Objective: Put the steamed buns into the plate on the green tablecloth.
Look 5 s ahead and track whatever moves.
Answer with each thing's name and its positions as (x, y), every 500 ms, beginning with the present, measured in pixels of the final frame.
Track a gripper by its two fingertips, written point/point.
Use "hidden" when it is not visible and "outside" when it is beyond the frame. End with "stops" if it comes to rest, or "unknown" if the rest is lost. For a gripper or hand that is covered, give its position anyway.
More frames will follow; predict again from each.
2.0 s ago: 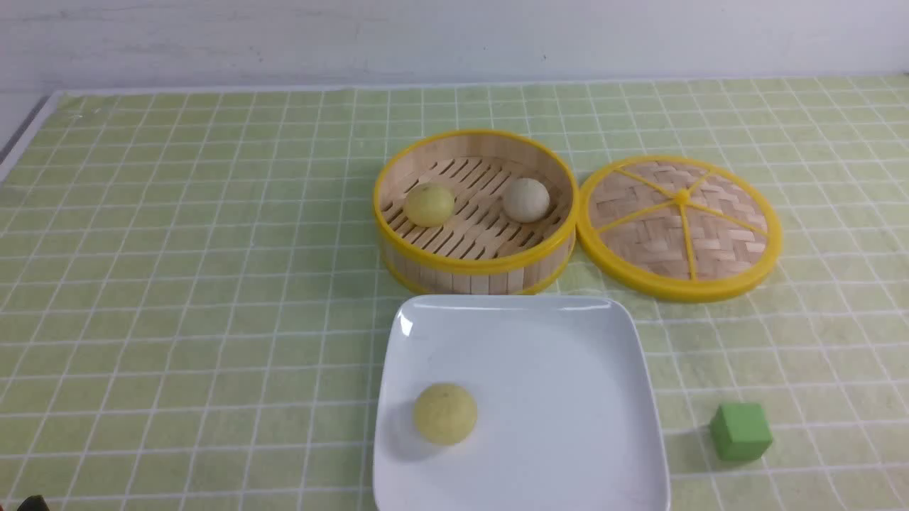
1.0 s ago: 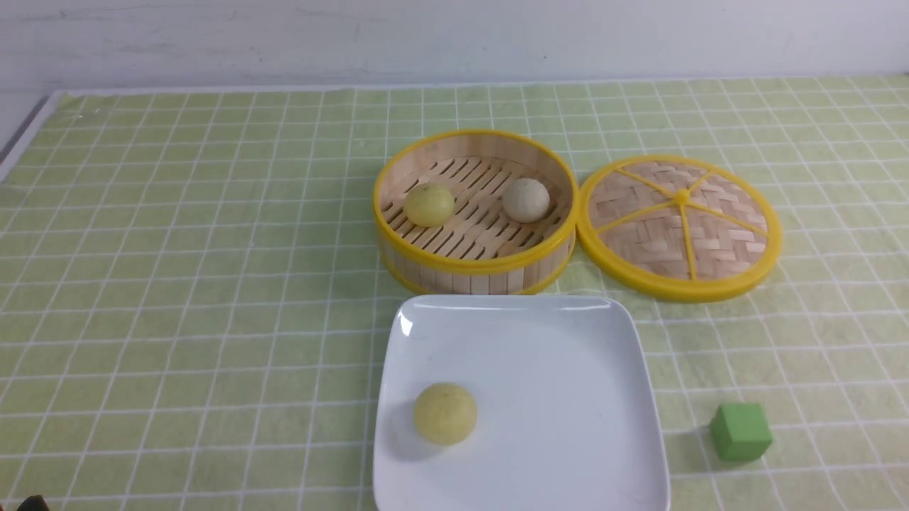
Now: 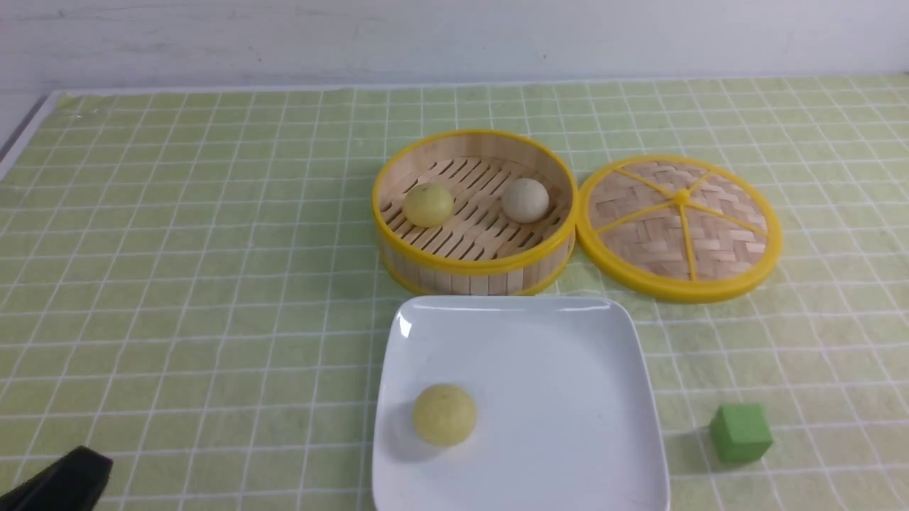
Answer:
white steamed bun: (525, 200) (525, 200) (526, 200) (527, 200) (543, 194) (625, 265) (606, 356) (569, 428) (574, 425) stops
robot's left gripper: (100, 486)/(103, 470) outside (161, 473)/(182, 464) (157, 468)/(192, 451) (157, 466)/(192, 449) (158, 452)/(193, 436) (158, 440)/(192, 424) (158, 414)/(189, 400) (244, 299)/(244, 299) (428, 184)/(457, 181) (411, 204)/(443, 204)
robot's right gripper: outside outside (639, 349)/(646, 348) (511, 189)/(547, 179) (523, 192)/(526, 191) (632, 143)/(635, 142) (554, 404)/(584, 386) (632, 320)/(670, 290) (892, 415)/(892, 415) outside outside

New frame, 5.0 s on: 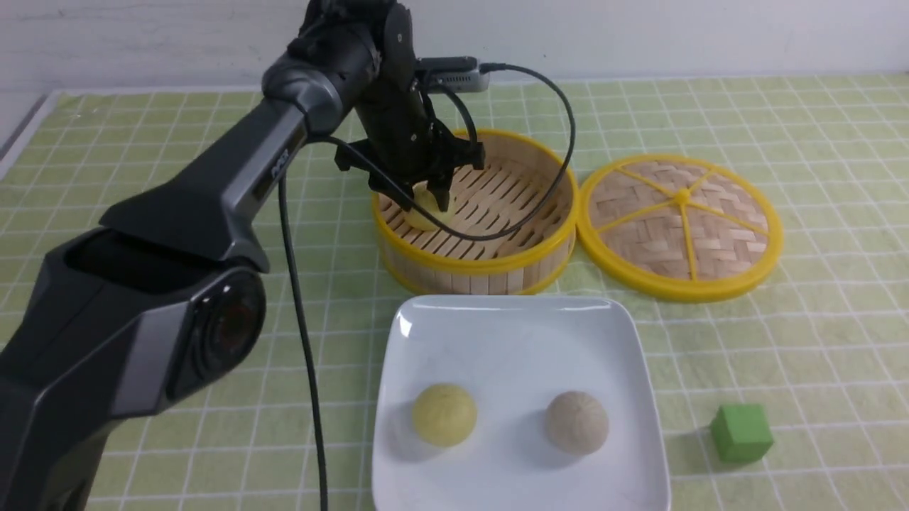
yellow steamed bun: (428, 207) (457, 112) (461, 287) (463, 358) stops
robot's left gripper: (411, 204)/(443, 204) (450, 107)/(452, 107) (449, 337)/(455, 338) (436, 336)/(482, 342) (456, 298)/(475, 301) (461, 298)/(462, 298) (461, 299)/(461, 299) (454, 292)/(454, 292) (442, 280)/(444, 280) (386, 167)/(390, 168) (261, 123)/(266, 125)

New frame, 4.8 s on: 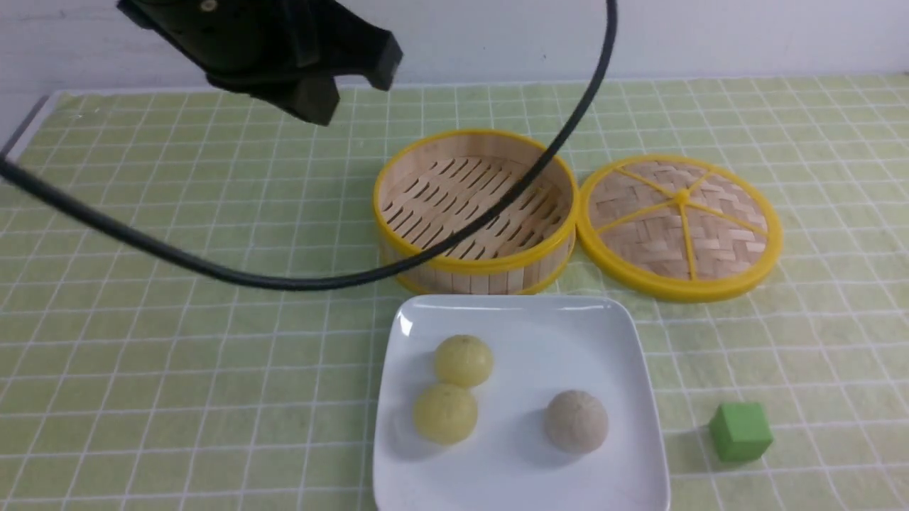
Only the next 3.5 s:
robot's left gripper: (316, 104)/(320, 106) (177, 217)/(183, 220) (62, 427)/(69, 429) (186, 366)/(192, 366) (149, 398)/(158, 400) (32, 500)/(44, 499) outside outside

